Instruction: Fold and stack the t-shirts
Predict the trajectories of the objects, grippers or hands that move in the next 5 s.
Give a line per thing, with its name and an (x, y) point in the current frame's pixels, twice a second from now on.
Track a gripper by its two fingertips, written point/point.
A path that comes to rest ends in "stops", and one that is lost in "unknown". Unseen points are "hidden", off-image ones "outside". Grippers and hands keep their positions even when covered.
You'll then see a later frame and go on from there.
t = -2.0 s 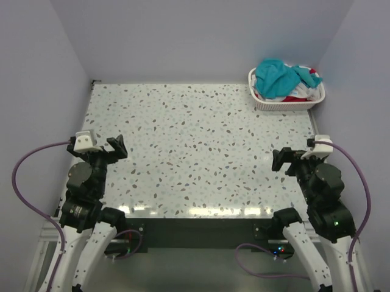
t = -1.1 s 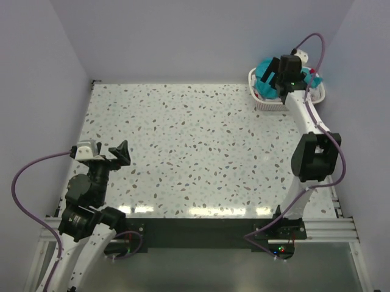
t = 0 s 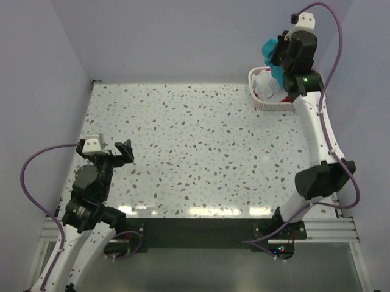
teal t-shirt: (279, 64) (210, 113) (177, 157) (177, 160) (177, 160) (177, 160) (177, 160) (170, 159) (165, 158) (163, 157) (163, 140)
robot's left gripper: (105, 141)/(129, 139) (106, 141)/(130, 139) (117, 142)/(139, 141) (107, 157)/(126, 147) (101, 144)/(113, 132) (107, 142)/(115, 134) (111, 139)/(111, 139) (102, 132)/(102, 132) (101, 131)/(101, 131) (101, 132)/(101, 132) (92, 96)/(92, 96)
robot's right gripper: (275, 49)/(275, 49) (218, 60)/(218, 60) (238, 130)/(255, 129) (219, 154)/(236, 148) (201, 171)/(216, 161) (200, 173)/(214, 162) (198, 177)/(211, 165) (195, 196)/(205, 182) (185, 193)/(195, 181) (190, 184)/(191, 183) (211, 132)/(211, 132)

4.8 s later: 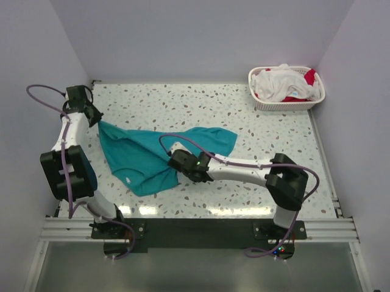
teal t-shirt: (160, 155) (166, 118) (172, 112) (159, 148) (170, 167) (174, 157) (175, 155) (175, 158) (175, 156) stops
robot's left gripper: (98, 120)/(98, 120) (89, 82)/(89, 82) (39, 62)/(39, 62) (77, 66)/(77, 66) (129, 109)/(129, 109) (132, 100)/(132, 100) (129, 103)/(129, 103) (124, 112)/(124, 112) (127, 107)/(127, 107) (126, 103)/(140, 94) (117, 115)/(129, 108)
robot's right gripper: (199, 169)/(199, 169) (227, 95)/(227, 95) (268, 99)/(268, 99) (242, 113)/(242, 113) (235, 129)/(235, 129) (235, 118)/(235, 118) (236, 117)/(236, 117) (240, 123)/(240, 123) (237, 122)/(238, 122) (236, 109)/(247, 103) (227, 135)/(237, 133)

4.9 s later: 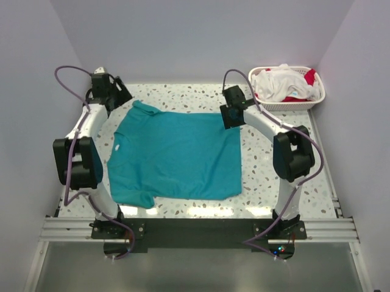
teal t-shirt: (174, 155) (178, 152) (181, 140) (182, 135) stops
robot's left gripper: (118, 104)/(131, 96) (122, 135)/(130, 129) (123, 117)/(134, 110) (118, 125)/(135, 118) (120, 149)/(138, 144) (121, 149)/(135, 145) (121, 150)/(135, 145) (119, 159)/(132, 153) (111, 160)/(124, 154) (100, 156)/(112, 147) (98, 156)/(109, 147)
robot's right gripper: (229, 127)/(239, 124) (231, 143)/(239, 142) (233, 119)/(244, 120) (239, 143)/(256, 148) (237, 155)/(246, 162) (241, 143)/(243, 144) (237, 158)/(243, 161) (228, 167)/(234, 168) (167, 192)/(173, 184) (151, 196)/(154, 187) (148, 189)/(151, 182)

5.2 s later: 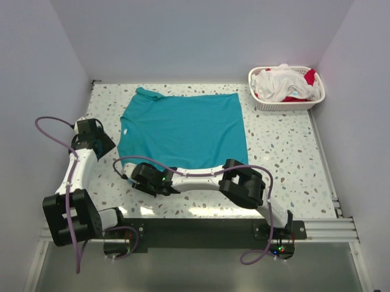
teal t-shirt: (182, 135) (182, 135) (182, 135) (182, 135) (180, 139) (179, 142) (179, 142) (179, 142) (178, 145) (176, 151) (176, 151)
robot's left gripper: (98, 156)/(110, 147) (99, 155)/(111, 146) (100, 155)/(112, 146) (101, 155)/(112, 146) (101, 155)/(112, 146) (101, 154)/(113, 146) (101, 154)/(113, 145) (102, 154)/(113, 145) (102, 154)/(113, 145) (104, 154)/(115, 146) (120, 159)/(132, 153)
robot's right gripper: (149, 187)/(152, 179) (148, 180)/(152, 173) (146, 175)/(149, 168) (149, 172)/(149, 171) (148, 182)/(150, 180) (154, 197)/(158, 190) (148, 198)/(151, 191) (151, 194)/(151, 194) (148, 196)/(148, 196) (159, 204)/(163, 197) (212, 164)/(223, 160)

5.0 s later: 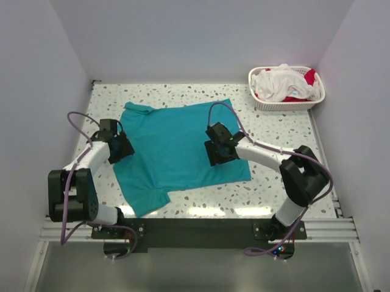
robot's left gripper: (120, 159)/(132, 153) (123, 166)/(133, 161) (116, 119)/(125, 111) (122, 108)/(128, 103) (127, 104)/(128, 104) (128, 103)/(128, 103) (128, 104)/(128, 104) (128, 104)/(128, 104) (128, 105)/(128, 105) (124, 95)/(124, 95) (123, 112)/(124, 112)
robot's right gripper: (213, 164)/(223, 160) (237, 171)/(251, 172) (217, 132)/(229, 132) (208, 128)/(219, 127) (207, 127)/(217, 125) (215, 108)/(222, 108) (225, 103)/(233, 103) (222, 99)/(229, 99) (225, 101)/(225, 101) (231, 94)/(231, 94) (236, 109)/(236, 109)

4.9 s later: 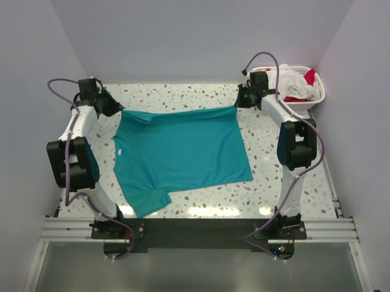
teal t-shirt: (177, 155) (178, 159) (179, 161) (179, 161) (179, 161) (179, 161) (179, 161) (179, 161) (179, 159) (182, 158) (184, 158)
robot's left gripper: (123, 107)/(123, 107) (126, 128)/(126, 128) (130, 145)/(130, 145) (130, 143)/(130, 143) (132, 154)/(132, 154) (130, 154)/(131, 153) (118, 136)/(123, 130) (122, 137)/(125, 134) (117, 137)/(121, 130) (117, 127)/(125, 120) (123, 148)/(130, 142)
robot's right gripper: (236, 105)/(236, 105) (238, 118)/(238, 118) (238, 127)/(238, 127) (238, 126)/(238, 126) (239, 127)/(239, 127) (238, 127)/(242, 127) (231, 111)/(239, 112) (225, 116)/(231, 118) (231, 115)/(237, 117) (232, 115)/(239, 117) (239, 133)/(243, 135)

